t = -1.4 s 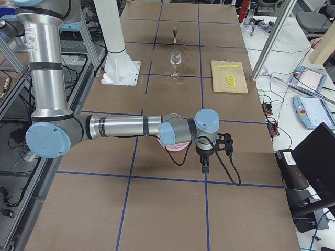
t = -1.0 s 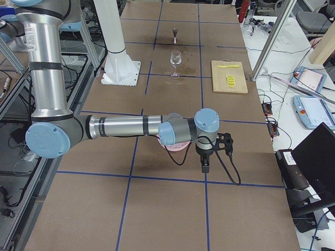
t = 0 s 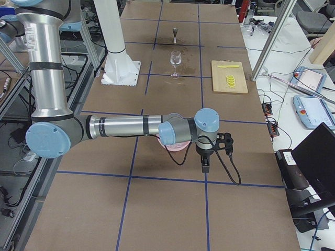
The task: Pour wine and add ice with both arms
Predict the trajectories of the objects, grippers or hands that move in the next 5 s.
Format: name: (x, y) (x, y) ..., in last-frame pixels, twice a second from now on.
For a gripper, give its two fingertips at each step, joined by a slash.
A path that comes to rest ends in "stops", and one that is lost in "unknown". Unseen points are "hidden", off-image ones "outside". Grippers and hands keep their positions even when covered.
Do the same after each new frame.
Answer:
robot's left gripper: outside outside outside outside (195, 8)/(192, 11) (191, 21)/(189, 25) (185, 21)/(183, 26) (182, 21)/(180, 27) (179, 23)/(177, 29) (178, 26)/(176, 31) (178, 29)/(176, 35)
robot's right gripper: (204, 152)/(205, 170) (204, 152)/(205, 170) (203, 151)/(205, 169) (202, 151)/(203, 169) (200, 150)/(202, 167) (199, 148)/(201, 165) stops

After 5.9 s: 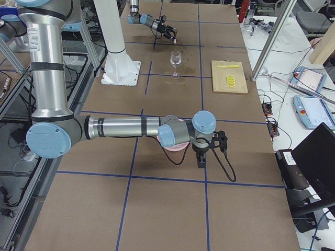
robot's left gripper: (178, 32)/(176, 38) (178, 33)/(177, 37) (179, 35)/(178, 36) (179, 34)/(178, 35) (179, 33)/(179, 34) (180, 29)/(179, 30) (181, 29)/(180, 31) (181, 32)/(180, 34) (182, 34)/(181, 36) (183, 37)/(182, 39) (183, 38)/(182, 41)

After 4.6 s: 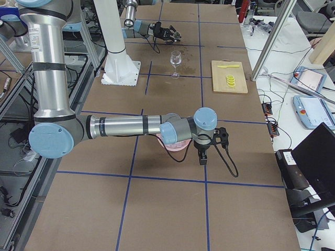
metal jigger: (177, 37) (178, 38) (179, 39) (180, 40) (180, 40) (181, 40) (182, 39) (183, 32) (185, 25) (184, 23) (183, 21)
robot's left gripper: (183, 37)/(182, 40) (183, 38)/(182, 41) (184, 40)/(183, 43) (186, 39)/(185, 42) (187, 38)/(186, 41) (187, 38)/(186, 41) (187, 37)/(186, 40) (190, 29)/(190, 32) (190, 24)/(190, 26) (189, 16)/(189, 19) (187, 15)/(187, 18)

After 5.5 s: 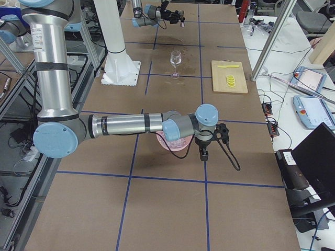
metal jigger: (182, 19) (180, 22) (178, 24) (176, 26) (173, 29) (172, 31) (171, 31) stops
robot's left gripper: (186, 19)/(185, 20) (184, 23)/(183, 24) (181, 26)/(180, 27) (180, 27)/(179, 28) (177, 29)/(176, 31) (175, 31)/(175, 32) (175, 32)/(174, 33) (175, 32)/(174, 33) (174, 32)/(173, 33) (174, 31)/(172, 34) (173, 30)/(169, 34)

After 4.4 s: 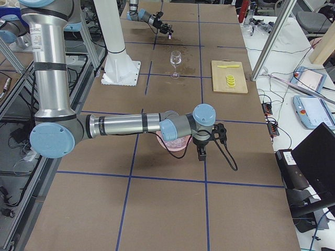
robot's left gripper: (174, 31)/(173, 34) (173, 30)/(169, 35) (172, 27)/(167, 32) (169, 26)/(164, 31) (173, 20)/(168, 24) (187, 11)/(182, 17) (196, 8)/(192, 12) (195, 5)/(193, 9) (194, 5)/(192, 8) stops
robot's right gripper: (198, 141)/(200, 158) (197, 141)/(200, 157) (195, 141)/(198, 157) (195, 141)/(198, 157) (195, 140)/(198, 157) (195, 140)/(198, 157) (195, 136)/(198, 153) (189, 122)/(191, 137) (180, 122)/(181, 136) (177, 127)/(177, 141) (177, 130)/(177, 142)

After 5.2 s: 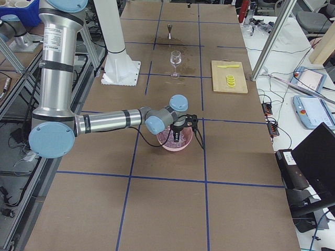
clear ice cube: (174, 140) (174, 140) (176, 117) (178, 90) (181, 63) (177, 51) (176, 51) (176, 53) (176, 61) stops
robot's right gripper: (176, 133)/(176, 141) (174, 136)/(174, 139) (178, 119)/(178, 122) (189, 87)/(188, 90) (183, 59)/(182, 62) (179, 47)/(177, 50) (178, 47)/(177, 49) (178, 49)/(177, 52) (179, 46)/(175, 55) (182, 53)/(178, 63) (190, 79)/(188, 92)

